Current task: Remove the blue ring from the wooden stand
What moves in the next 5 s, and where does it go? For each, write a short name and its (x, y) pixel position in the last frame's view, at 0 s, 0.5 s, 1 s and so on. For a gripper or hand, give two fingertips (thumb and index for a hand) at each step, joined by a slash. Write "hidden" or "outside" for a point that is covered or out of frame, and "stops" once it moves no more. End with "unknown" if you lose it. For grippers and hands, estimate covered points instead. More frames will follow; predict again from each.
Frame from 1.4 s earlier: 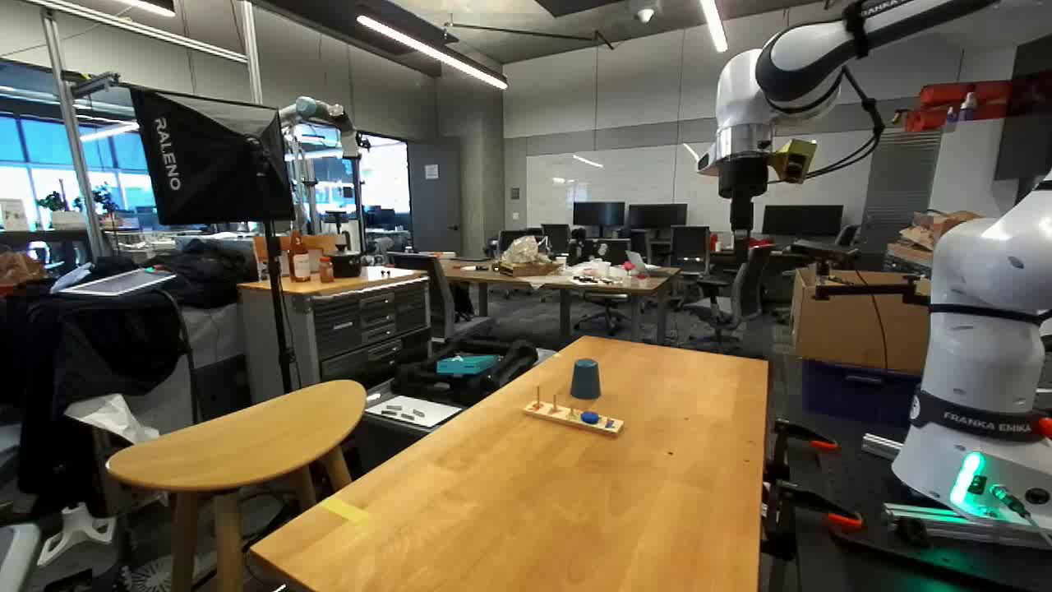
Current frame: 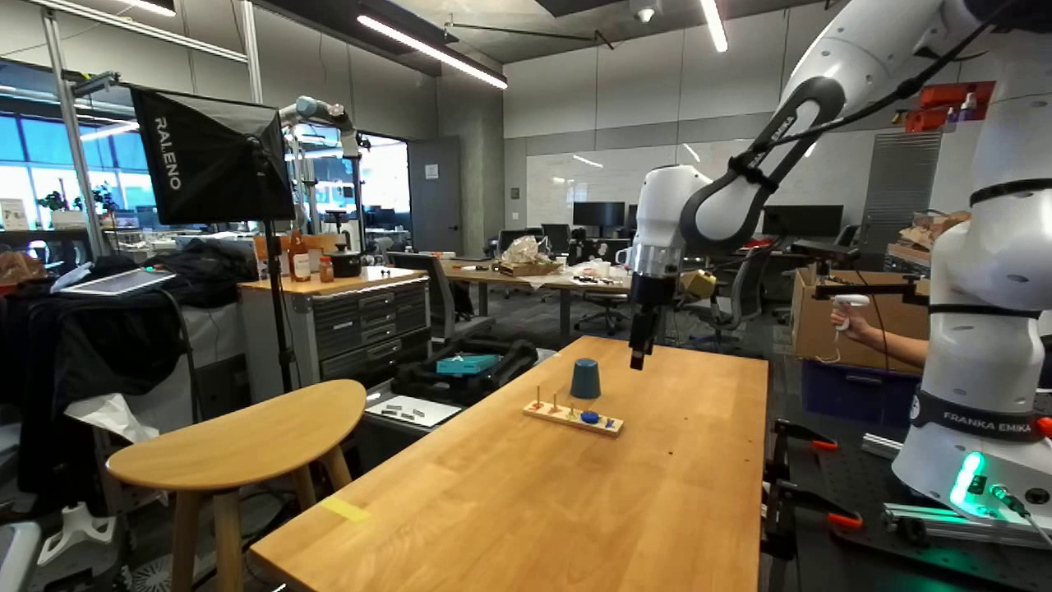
human hand: (845, 307)/(832, 316) (834, 313)/(821, 320) (832, 325)/(819, 332) (834, 331)/(821, 338) (837, 325)/(824, 332) (839, 317)/(826, 325) (841, 309)/(828, 317) (843, 319)/(830, 329) (841, 324)/(828, 334) (840, 326)/(827, 335) (837, 334)/(824, 343)
gripper: (646, 352)/(638, 366) (616, 375)/(602, 391) (593, 379)/(577, 394) (596, 392)/(580, 409) (600, 404)/(586, 419) (595, 410)/(588, 418) (587, 408)/(585, 410) (580, 403)/(578, 405) (588, 406)/(587, 408) (593, 403)/(583, 413) (598, 398)/(581, 415)

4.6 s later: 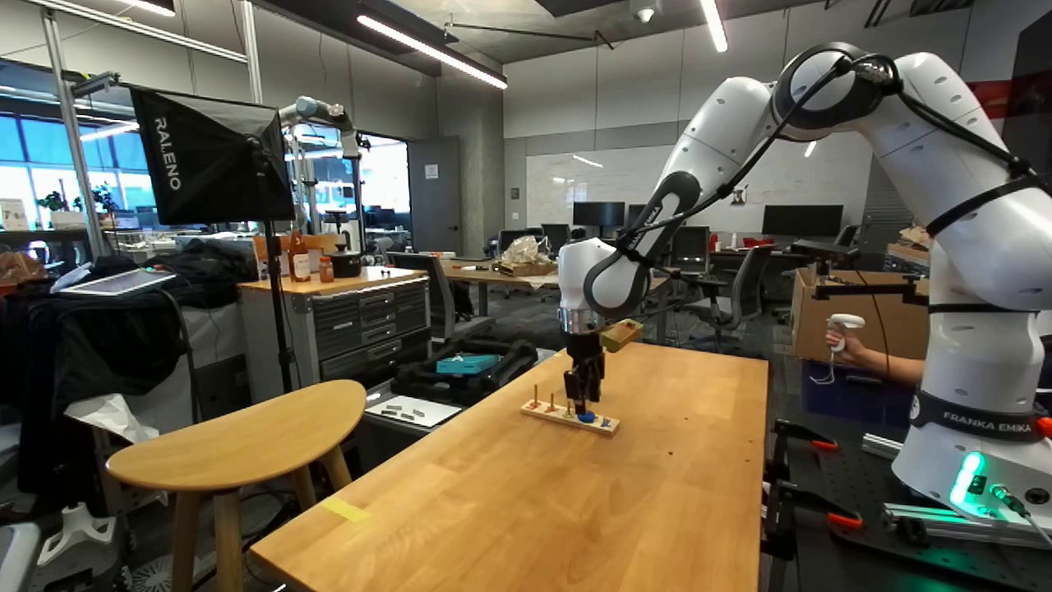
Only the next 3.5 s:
blue ring: (585, 416) (585, 416) (587, 418) (584, 414) (580, 409) (578, 383) (586, 391) (585, 406)
human hand: (840, 327)/(827, 335) (837, 336)/(823, 344) (835, 339)/(822, 347) (846, 324)/(833, 332) (856, 309)/(843, 317) (853, 334)/(840, 341) (850, 331)/(836, 337) (858, 306)/(845, 314)
gripper: (594, 401)/(582, 413) (598, 399)/(582, 416) (598, 408)/(585, 423) (593, 411)/(586, 420) (588, 405)/(580, 413) (585, 377)/(576, 384) (602, 386)/(592, 395) (597, 376)/(579, 391)

